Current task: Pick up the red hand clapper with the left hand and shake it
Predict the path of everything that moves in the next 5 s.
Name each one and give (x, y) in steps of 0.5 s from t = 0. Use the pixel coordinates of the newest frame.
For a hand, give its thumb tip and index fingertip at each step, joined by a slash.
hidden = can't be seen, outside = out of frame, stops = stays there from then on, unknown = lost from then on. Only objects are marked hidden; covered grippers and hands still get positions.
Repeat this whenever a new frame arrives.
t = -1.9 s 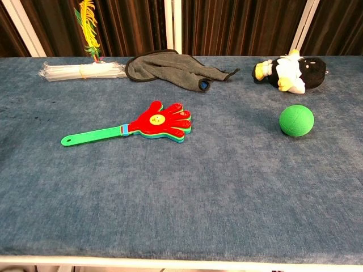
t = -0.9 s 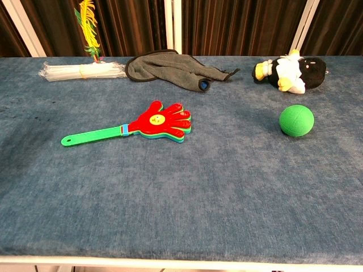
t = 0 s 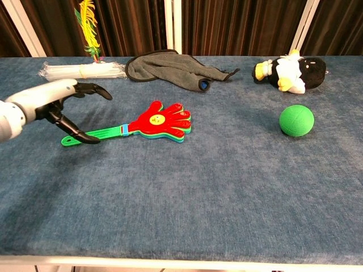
red hand clapper with green handle: (136, 127) (136, 127) (136, 126) (137, 121) (141, 121) (143, 121) (140, 122) (141, 101) (129, 77) (119, 62) (112, 51)
left five-fingered robot hand: (100, 141)/(111, 99) (125, 139)/(126, 109) (128, 139)/(129, 115) (118, 127)/(121, 111) (123, 126)/(131, 105) (130, 131)/(140, 109) (131, 129)/(133, 116) (131, 107)/(131, 94) (122, 87)/(120, 70) (116, 81)/(116, 52) (112, 75)/(101, 50)

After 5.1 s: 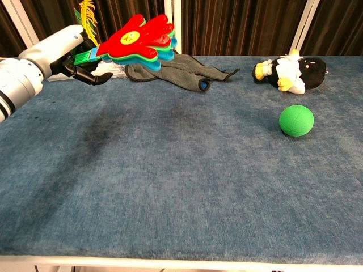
red hand clapper with green handle: (111, 49) (112, 41) (102, 24) (35, 3) (83, 15) (107, 58) (50, 9) (97, 34) (90, 27) (22, 1) (100, 33)
left five-fingered robot hand: (112, 74)/(97, 50) (114, 75)/(100, 53) (95, 66)/(100, 48) (56, 2)/(67, 5) (75, 52)/(84, 36) (87, 84)/(98, 69) (62, 16)/(76, 13) (79, 68)/(89, 53) (80, 62)/(88, 48) (44, 0)/(54, 2) (80, 69)/(91, 55)

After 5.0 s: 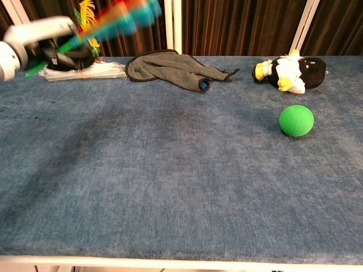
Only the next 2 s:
red hand clapper with green handle: (99, 31) (110, 74) (63, 24) (116, 79) (141, 113)
left five-fingered robot hand: (80, 67)/(91, 53) (82, 97)/(97, 82) (73, 52)/(83, 42) (98, 106)/(106, 91) (118, 108)/(132, 54)

